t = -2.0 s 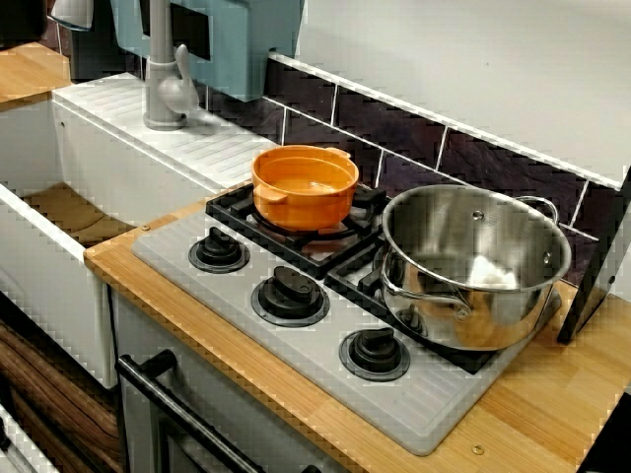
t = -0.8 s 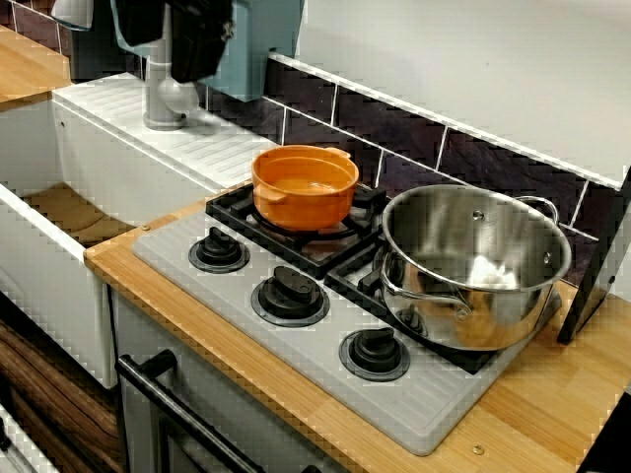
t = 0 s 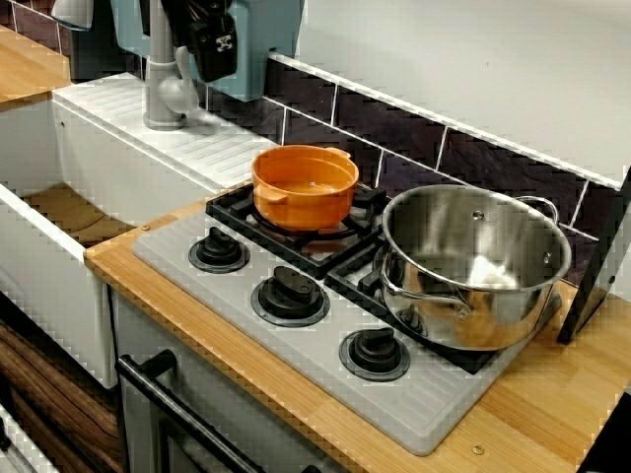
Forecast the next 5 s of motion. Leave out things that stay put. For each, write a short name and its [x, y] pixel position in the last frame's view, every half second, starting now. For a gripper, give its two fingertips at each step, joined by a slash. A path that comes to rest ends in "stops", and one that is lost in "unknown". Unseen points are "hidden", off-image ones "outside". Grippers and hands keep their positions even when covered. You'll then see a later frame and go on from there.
black robot gripper: [183, 47]/[214, 81] [186, 47]/[216, 80] [200, 55]/[235, 86] [244, 77]/[269, 106] [271, 91]/[291, 118] [276, 102]/[298, 133] [287, 117]/[308, 149] [293, 129]/[314, 159] [287, 138]/[309, 167] [286, 144]/[305, 171] [290, 149]/[303, 168]

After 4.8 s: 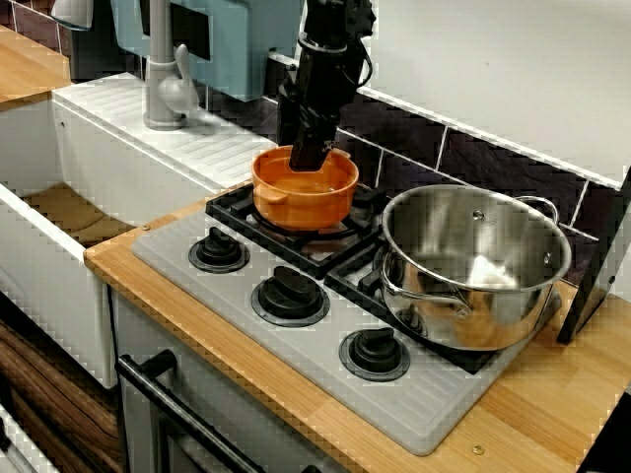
orange pot: [305, 187] [316, 190] [308, 191] [286, 168] [278, 152] [278, 143] [299, 158] [307, 170] [299, 181] [295, 188] [295, 188]
black robot gripper: [287, 146]/[304, 170] [294, 154]/[302, 164] [285, 156]/[291, 163] [264, 132]/[270, 140] [255, 115]/[262, 123] [253, 107]/[260, 115] [276, 121]/[283, 129] [286, 132]/[292, 140] [275, 136]/[287, 146] [272, 129]/[294, 154] [279, 131]/[302, 160]

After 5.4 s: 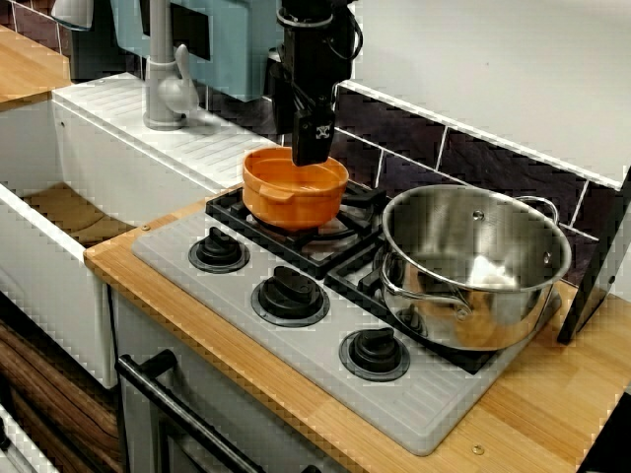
orange pot: [295, 188] [295, 188] [295, 188] [295, 188] [295, 188] [295, 188] [295, 188] [295, 188] [295, 188] [289, 183] [280, 175]
black robot gripper: [284, 133]/[309, 165] [289, 148]/[315, 181] [292, 153]/[319, 187] [296, 156]/[323, 191] [297, 158]/[325, 193] [298, 161]/[326, 199] [301, 167]/[330, 206] [302, 176]/[332, 214] [303, 184]/[334, 222] [300, 186]/[324, 217] [295, 183]/[309, 204]

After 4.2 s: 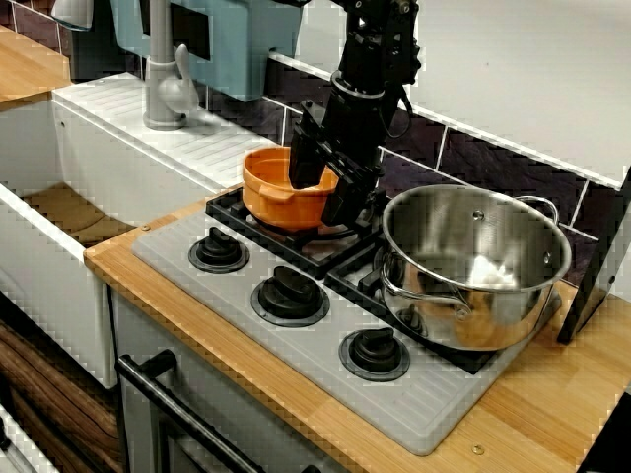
orange pot: [295, 188] [285, 180] [276, 172] [275, 160] [280, 146] [286, 131] [295, 111] [299, 103] [307, 94] [320, 86] [318, 85]
black robot gripper: [303, 187]/[333, 225] [298, 185]/[318, 212] [293, 182]/[303, 199] [292, 174]/[297, 186] [293, 162]/[298, 174] [294, 149]/[299, 160] [297, 130]/[299, 141] [294, 120]/[292, 131] [297, 111]/[292, 122] [305, 106]/[299, 116] [300, 104]/[294, 113]

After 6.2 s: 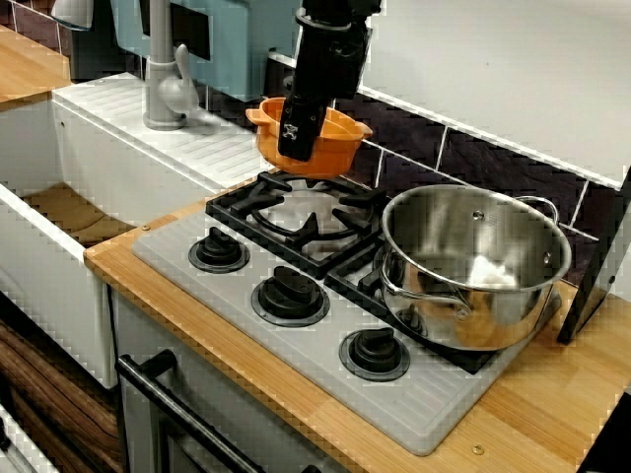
orange pot: [310, 138] [311, 162] [298, 185] [294, 189] stops
black robot gripper: [299, 150]/[294, 160] [304, 167]/[298, 181] [301, 168]/[293, 193] [292, 159]/[285, 188] [273, 122]/[272, 149] [252, 105]/[270, 137] [253, 120]/[277, 150] [259, 138]/[285, 164] [260, 152]/[288, 176] [253, 161]/[285, 184] [256, 172]/[284, 193]

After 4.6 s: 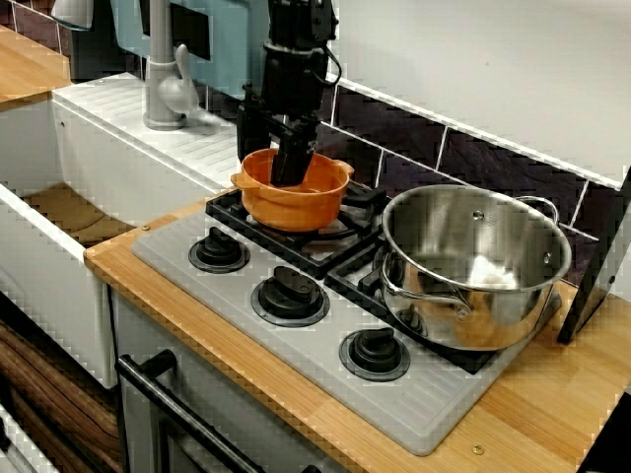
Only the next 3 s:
orange pot: [294, 189] [297, 195] [296, 202] [282, 192] [280, 174] [279, 156] [278, 147]
black robot gripper: [251, 163]/[284, 186] [257, 173]/[282, 192] [262, 177]/[270, 184] [251, 167]/[258, 174] [256, 146]/[263, 154] [267, 127]/[270, 135] [278, 117]/[278, 127]

